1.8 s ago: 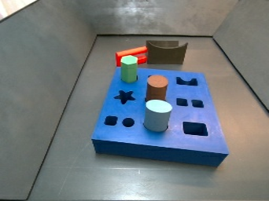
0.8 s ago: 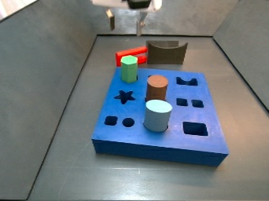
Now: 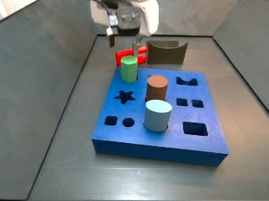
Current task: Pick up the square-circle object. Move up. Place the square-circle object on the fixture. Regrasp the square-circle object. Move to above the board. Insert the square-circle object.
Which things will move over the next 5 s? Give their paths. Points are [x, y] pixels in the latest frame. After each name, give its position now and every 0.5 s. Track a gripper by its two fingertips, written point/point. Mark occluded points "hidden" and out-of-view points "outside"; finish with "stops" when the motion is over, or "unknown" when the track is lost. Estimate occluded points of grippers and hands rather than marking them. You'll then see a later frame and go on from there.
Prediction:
red square-circle object: [131, 57] [131, 57] [130, 56] [130, 56] [130, 56] [131, 54] [130, 45] [131, 30] [133, 19] [136, 11] [147, 13]
gripper: [136, 55]/[115, 49] [137, 66]/[116, 60] [132, 63]/[123, 60] [132, 64]/[123, 61] [133, 64]/[123, 61] [133, 63]/[123, 61] [133, 51]/[123, 49] [134, 36]/[123, 33] [133, 15]/[122, 13] [142, 14]/[129, 14] [155, 17]/[142, 18]

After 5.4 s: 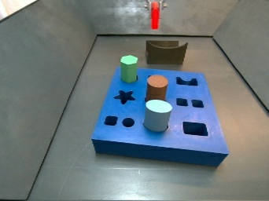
red square-circle object: [156, 15] [165, 10] [169, 6] [168, 12] [167, 25] [167, 41] stops
gripper: [163, 18]/[151, 19] [177, 7]/[164, 8] [178, 5]/[165, 6] [178, 5]/[165, 6] [175, 26]/[163, 26] [175, 40]/[163, 40] [180, 41]/[158, 40] [185, 27]/[159, 27] [190, 6]/[161, 6] [194, 2]/outside [193, 2]/outside

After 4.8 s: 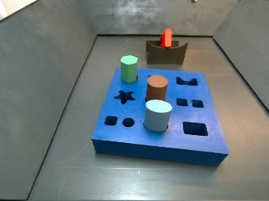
red square-circle object: [166, 42] [166, 42] [166, 42] [166, 42] [166, 42] [166, 42] [166, 42] [166, 42] [166, 41] [166, 18] hidden
gripper: [193, 2]/outside [192, 2]/outside [190, 0]/outside outside outside [185, 3]/[156, 1] [180, 23]/[154, 22] [178, 39]/[153, 39] [171, 44]/[160, 44] [171, 24]/[160, 24] [174, 1]/[162, 2]

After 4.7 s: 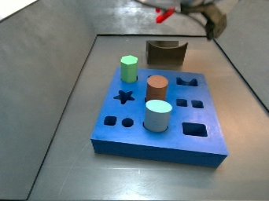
red square-circle object: [166, 9] hidden hidden hidden hidden hidden hidden hidden [130, 0] [132, 0] [132, 15]
gripper: [172, 15]/[160, 15] outside outside outside outside outside outside outside outside outside [130, 2]/outside

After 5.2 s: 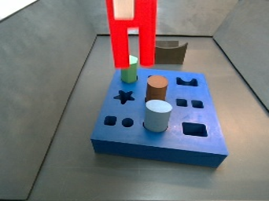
red square-circle object: [132, 24] [134, 31] [132, 48] [131, 65] [121, 73] [124, 88] [119, 97] [117, 99] [117, 99] [122, 98] [118, 98]
gripper: [128, 18]/[127, 10] [129, 25]/[130, 16] [130, 43]/[132, 32] [133, 80]/[135, 67] [115, 78]/[119, 64] [119, 94]/[122, 80] [115, 103]/[117, 88] [112, 105]/[114, 91] [115, 104]/[118, 90] stops

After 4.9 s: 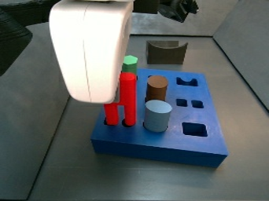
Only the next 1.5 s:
blue board with shaped holes: [159, 116] [159, 116] [159, 111] [158, 107]
brown cylinder peg: [157, 90] [157, 90] [156, 86] [155, 83]
light blue oval peg: [158, 115] [158, 115] [157, 110] [157, 106]

